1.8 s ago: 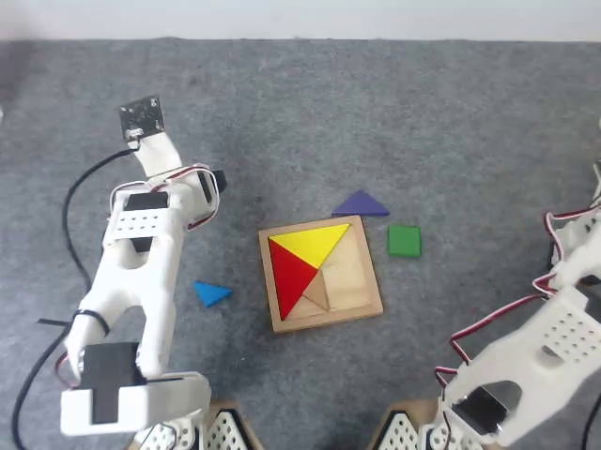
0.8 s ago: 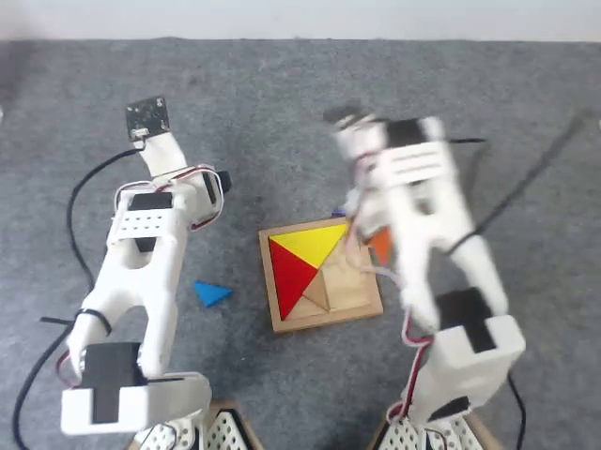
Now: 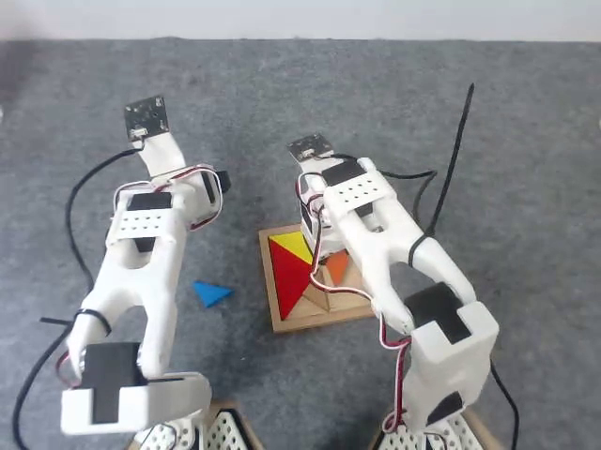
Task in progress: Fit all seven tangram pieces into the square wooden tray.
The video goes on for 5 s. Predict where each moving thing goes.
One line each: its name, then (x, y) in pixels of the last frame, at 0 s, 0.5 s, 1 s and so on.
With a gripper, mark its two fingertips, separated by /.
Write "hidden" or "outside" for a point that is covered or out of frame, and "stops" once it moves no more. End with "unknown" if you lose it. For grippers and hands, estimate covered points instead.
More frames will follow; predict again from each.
orange parallelogram: (337, 260) (346, 254) (349, 253) (349, 255) (349, 256) (349, 255) (349, 254) hidden hidden hidden hidden
right gripper: (325, 260)/(348, 248) (334, 256)/(357, 245) (339, 254)/(362, 244) (339, 250)/(363, 241) (338, 247)/(366, 237) (360, 247)/(386, 239) (387, 247)/(411, 242) (383, 254)/(404, 249) (358, 266)/(377, 259) (333, 278)/(349, 268) (316, 289)/(331, 277)

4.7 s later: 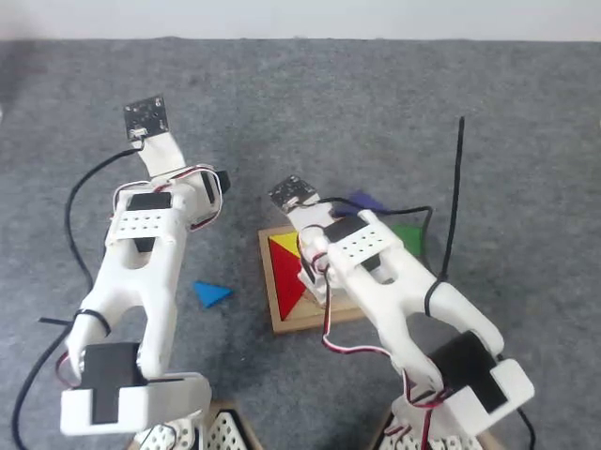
small tan triangle: (317, 292) hidden hidden hidden hidden (328, 289) hidden hidden (335, 274) hidden hidden
right gripper: (323, 283)/(338, 272) (308, 296)/(323, 283) (305, 299)/(320, 285) (309, 295)/(324, 282) (313, 290)/(328, 278) (317, 286)/(332, 274) (322, 282)/(337, 271) (326, 278)/(341, 268) (333, 263)/(349, 254) (322, 282)/(337, 271) (325, 269)/(340, 258)

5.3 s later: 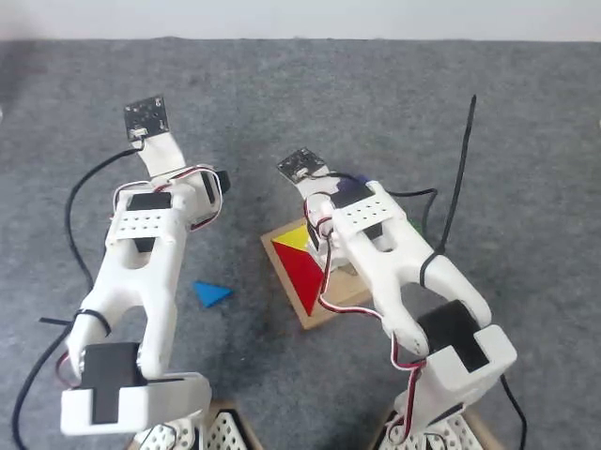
right gripper: (327, 261)/(342, 250) (341, 245)/(358, 236) (395, 232)/(421, 228) (391, 240)/(426, 233) (388, 242)/(425, 235) (386, 244)/(422, 236) (385, 239)/(417, 231) (364, 255)/(392, 242) (320, 292)/(344, 270) stops

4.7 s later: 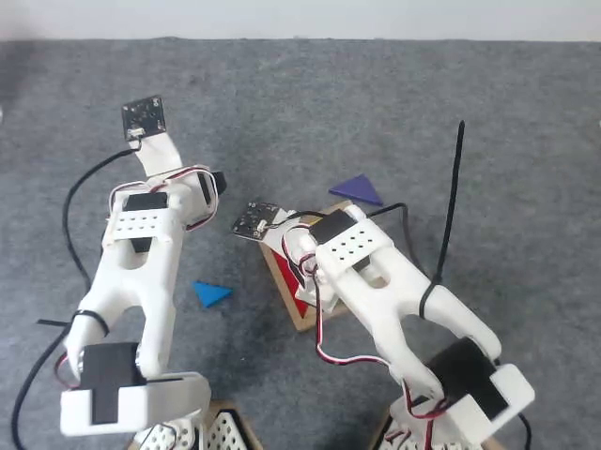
left gripper: (224, 183)/(203, 188) (224, 183)/(203, 188) (224, 183)/(203, 188) (224, 183)/(203, 188) (224, 183)/(203, 188) (224, 183)/(203, 188) (224, 183)/(203, 188) (224, 184)/(203, 189) (218, 224)/(197, 214) (208, 291)/(186, 255) (206, 309)/(191, 269)
right gripper: (319, 292)/(343, 270) (323, 286)/(346, 267) (327, 280)/(348, 263) (359, 254)/(380, 243) (342, 282)/(358, 271) (332, 290)/(347, 278) (327, 279)/(342, 267) (349, 266)/(364, 257) (372, 270)/(388, 263) (386, 286)/(401, 280) (389, 290)/(404, 284)

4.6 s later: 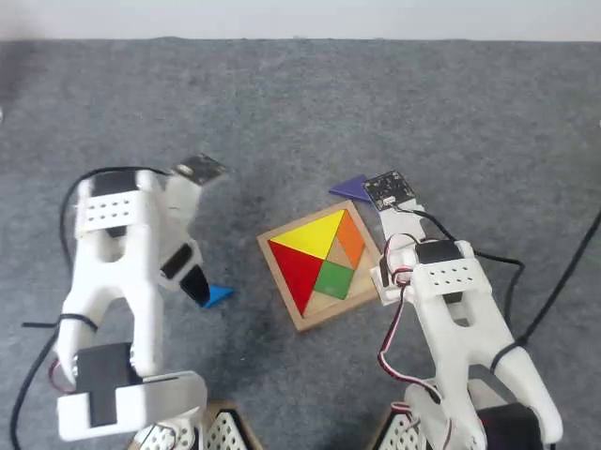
small blue triangle: (211, 292) (211, 292) (211, 292) (214, 289) (218, 283) (221, 279) (223, 279) (224, 279) (224, 279) hidden hidden
left gripper: (206, 304)/(184, 263) (206, 310)/(193, 270) (206, 317)/(201, 277) (208, 317)/(206, 276) (209, 311)/(207, 271) (214, 306)/(211, 267) (222, 302)/(217, 267) (223, 305)/(219, 271) (224, 302)/(220, 272) (225, 267)/(222, 240) (267, 287)/(261, 260)
right gripper: (389, 290)/(404, 284) (389, 290)/(404, 284) (389, 290)/(404, 284) (389, 290)/(404, 284) (389, 290)/(404, 284) (389, 290)/(404, 284) (389, 290)/(404, 284) (389, 290)/(404, 284) (389, 290)/(404, 284) (389, 290)/(404, 284) (409, 299)/(424, 295)

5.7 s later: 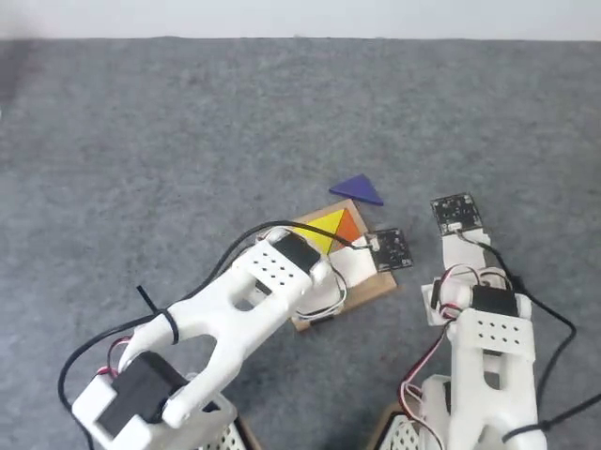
small blue triangle: hidden hidden (325, 298) (335, 285) (335, 285) (335, 285) hidden hidden hidden (320, 301) (320, 301)
left gripper: (325, 314)/(316, 288) (321, 311)/(313, 286) (316, 309)/(307, 284) (312, 302)/(302, 278) (321, 274)/(313, 260) (345, 294)/(333, 280) (336, 298)/(325, 284) (333, 295)/(323, 282) (330, 292)/(321, 280) (324, 284)/(316, 273) (317, 276)/(310, 264)

